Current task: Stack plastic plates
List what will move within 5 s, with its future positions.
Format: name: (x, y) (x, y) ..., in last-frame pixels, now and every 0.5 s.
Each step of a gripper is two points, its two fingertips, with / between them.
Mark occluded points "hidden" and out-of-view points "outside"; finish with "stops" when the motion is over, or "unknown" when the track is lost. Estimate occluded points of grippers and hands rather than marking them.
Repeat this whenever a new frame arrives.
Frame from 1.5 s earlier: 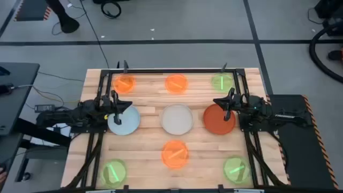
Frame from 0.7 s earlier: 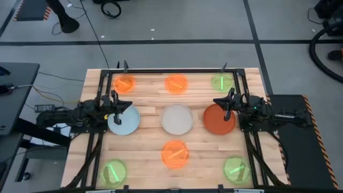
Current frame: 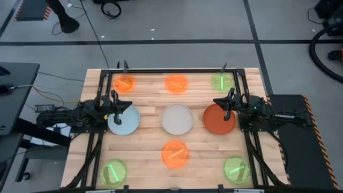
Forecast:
translucent green plastic plate: (222, 83) (222, 83) (222, 83) (222, 83) (222, 83) (222, 83) (222, 83) (223, 83) (223, 83) (219, 86) (183, 118)
robot's right gripper: (213, 100)/(213, 99) (213, 100)/(213, 99) (216, 94)/(216, 93) (218, 87)/(218, 87) (191, 93)/(191, 92) (189, 92)/(191, 88) (210, 91)/(213, 89) (216, 90)/(219, 87) (217, 88)/(217, 88) (215, 94)/(216, 94) (188, 125)/(188, 125)

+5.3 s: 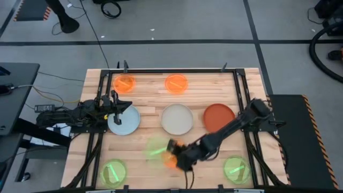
translucent green plastic plate: (158, 151) (145, 158) (144, 150) stops
robot's left gripper: (132, 102)/(132, 103) (132, 102)/(132, 103) (132, 102)/(132, 103) (132, 102)/(132, 103) (130, 100)/(130, 100) (135, 109)/(135, 110) (143, 120)/(143, 125) (145, 132)/(146, 137) (151, 133)/(151, 138) (147, 136)/(147, 142) (146, 132)/(146, 137)
robot's right gripper: (171, 154)/(171, 154) (158, 157)/(158, 157) (156, 149)/(156, 149) (155, 150)/(154, 150) (156, 149)/(154, 148) (162, 141)/(160, 140) (189, 130)/(188, 127) (191, 138)/(190, 135) (192, 135)/(192, 131) (189, 129)/(189, 126) (188, 131)/(188, 128)

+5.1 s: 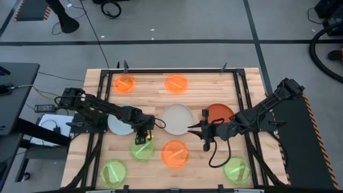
translucent green plastic plate: (143, 148) (140, 152) (138, 156) (136, 160) (120, 170) (115, 175) (117, 175) stops
robot's left gripper: (145, 132)/(145, 138) (144, 135)/(144, 140) (144, 139)/(144, 139) (138, 148)/(138, 148) (118, 155)/(118, 156) (116, 161)/(116, 161) (121, 161)/(121, 162) (121, 161)/(121, 162) (118, 157)/(118, 161) (126, 143)/(127, 148) (165, 117)/(165, 122)
robot's right gripper: (188, 131)/(188, 128) (188, 131)/(188, 128) (188, 131)/(188, 128) (189, 130)/(189, 127) (189, 127)/(189, 124) (187, 123)/(187, 120) (186, 123)/(186, 120) (186, 124)/(186, 121) (187, 124)/(187, 121) (186, 124)/(186, 121) (197, 142)/(197, 139)

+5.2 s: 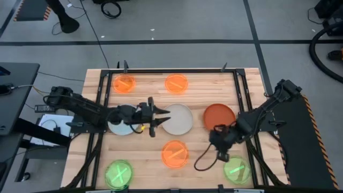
translucent green plastic plate: (237, 169) (237, 169) (237, 169) (227, 164) (218, 159) (208, 153) (199, 140) (198, 133) (200, 131) (199, 129) (199, 127)
robot's left gripper: (170, 112)/(171, 118) (173, 108)/(173, 114) (173, 110)/(173, 116) (172, 117)/(172, 122) (170, 130)/(170, 135) (169, 132)/(169, 137) (176, 130)/(176, 134) (189, 125)/(187, 131) stops
robot's right gripper: (216, 150)/(217, 147) (235, 159)/(234, 153) (232, 159)/(231, 154) (232, 159)/(231, 157) (227, 154)/(227, 154) (210, 139)/(210, 139) (203, 127)/(203, 127) (207, 121)/(207, 121) (205, 119)/(205, 119) (205, 117)/(205, 117) (205, 115)/(205, 115)

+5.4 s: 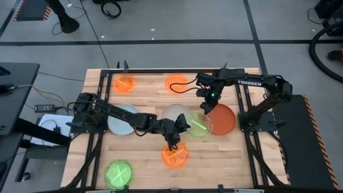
translucent green plastic plate: (198, 125) (197, 124) (197, 124) (197, 125) (196, 123) (169, 130) (137, 160) (121, 171) (118, 172) stops
robot's left gripper: (190, 126)/(187, 129) (188, 127)/(186, 129) (188, 129)/(187, 129) (187, 129)/(187, 129) (186, 130)/(186, 130) (161, 137)/(161, 138) (126, 172)/(126, 172) (113, 174)/(113, 174) (108, 167)/(108, 167) (112, 171)/(112, 171) (108, 168)/(108, 168)
robot's right gripper: (205, 115)/(205, 115) (204, 115)/(204, 115) (204, 114)/(204, 114) (201, 114)/(202, 113) (208, 109)/(210, 106) (215, 103)/(217, 99) (194, 112)/(196, 108) (187, 109)/(189, 105) (186, 99)/(188, 95) (186, 97)/(188, 93) (179, 107)/(181, 103)

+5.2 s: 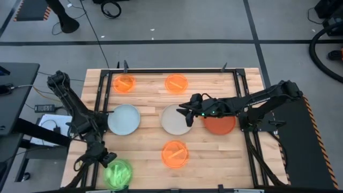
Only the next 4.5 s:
robot's left gripper: (106, 168)/(105, 168) (107, 171)/(107, 171) (109, 169)/(106, 169) (115, 162)/(107, 165) (123, 154)/(116, 160) (144, 125)/(143, 133) (146, 109)/(146, 118) (155, 109)/(155, 118) (154, 113)/(154, 122) (154, 113)/(154, 122)
robot's right gripper: (177, 109)/(179, 105) (176, 109)/(178, 105) (176, 109)/(178, 104) (175, 111)/(177, 106) (172, 125)/(173, 119) (173, 153)/(171, 146) (180, 161)/(177, 155) (187, 174)/(184, 168) (185, 166)/(183, 161) (186, 162)/(185, 160)

